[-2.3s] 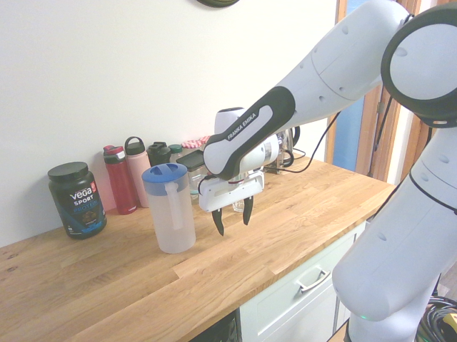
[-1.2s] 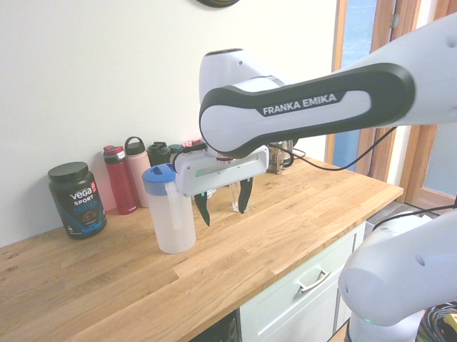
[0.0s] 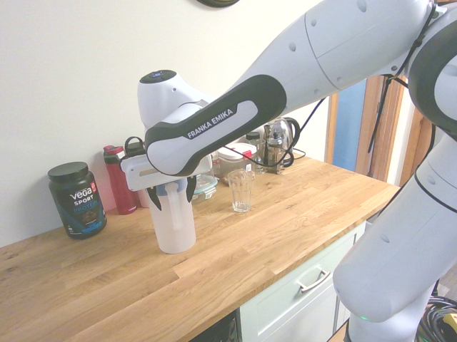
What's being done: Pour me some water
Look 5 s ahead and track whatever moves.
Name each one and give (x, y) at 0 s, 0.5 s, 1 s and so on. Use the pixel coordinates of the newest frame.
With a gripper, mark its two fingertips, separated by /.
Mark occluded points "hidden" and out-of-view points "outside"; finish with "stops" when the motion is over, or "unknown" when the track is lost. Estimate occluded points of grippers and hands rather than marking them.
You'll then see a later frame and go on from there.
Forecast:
translucent pitcher with blue lid: (170, 208) (170, 208) (169, 208) (174, 203) (200, 194) (237, 187) (262, 179) (287, 171) (287, 167) (285, 164) (281, 162)
white gripper with black fingers: (161, 211)/(189, 202) (165, 210)/(183, 204) (170, 209)/(181, 203) (181, 201)/(190, 194) (216, 185)/(223, 179) (260, 174)/(264, 169) (282, 164)/(285, 160) (304, 155)/(306, 151) (295, 151)/(296, 148) (284, 148)/(285, 145) (277, 146)/(279, 143)

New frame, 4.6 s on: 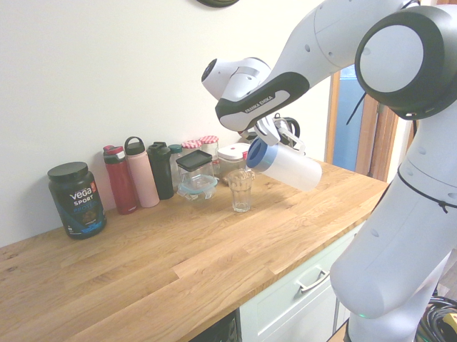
translucent pitcher with blue lid: (284, 164) (280, 161) (278, 162) (277, 164) (275, 163) (279, 166) (288, 172) (288, 177) (249, 178) (208, 188) (178, 198)
white gripper with black fingers: (281, 148)/(283, 145) (276, 145)/(278, 143) (274, 145)/(276, 143) (272, 148)/(274, 145) (273, 146)/(275, 143) (286, 149)/(288, 145) (305, 156)/(308, 153) (311, 165)/(316, 161) (272, 175)/(279, 170) (225, 195)/(233, 189) (188, 207)/(197, 202)

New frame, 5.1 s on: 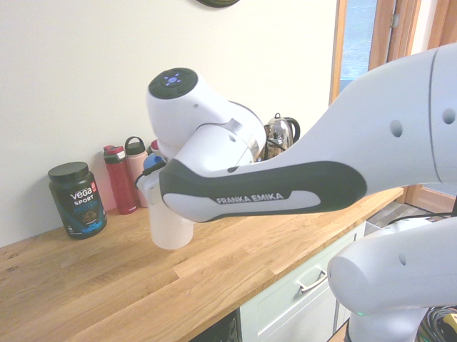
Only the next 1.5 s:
translucent pitcher with blue lid: (170, 200) (160, 210) (154, 214) (153, 216)
white gripper with black fingers: (179, 209)/(188, 204) (167, 220)/(176, 214) (161, 219)/(171, 214) (167, 213)/(177, 208)

